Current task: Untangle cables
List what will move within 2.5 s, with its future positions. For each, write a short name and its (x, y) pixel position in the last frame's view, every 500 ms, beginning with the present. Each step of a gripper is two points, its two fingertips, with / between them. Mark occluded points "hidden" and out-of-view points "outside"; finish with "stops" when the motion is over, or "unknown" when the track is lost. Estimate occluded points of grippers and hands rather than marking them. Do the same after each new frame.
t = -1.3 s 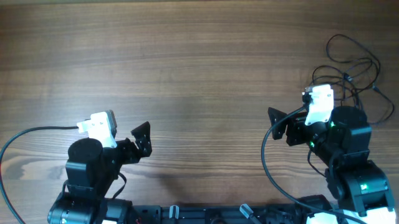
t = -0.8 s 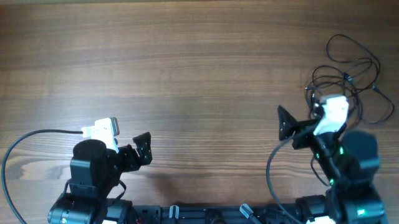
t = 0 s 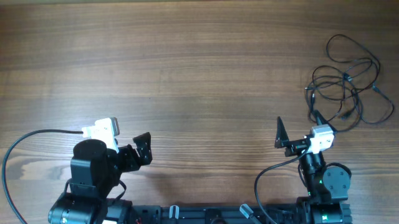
robot's left gripper: (118, 140)/(149, 135) (118, 140)/(149, 135) (117, 135)/(148, 131) (111, 114)/(141, 116) (114, 118)/(145, 120) (114, 118)/(145, 120)

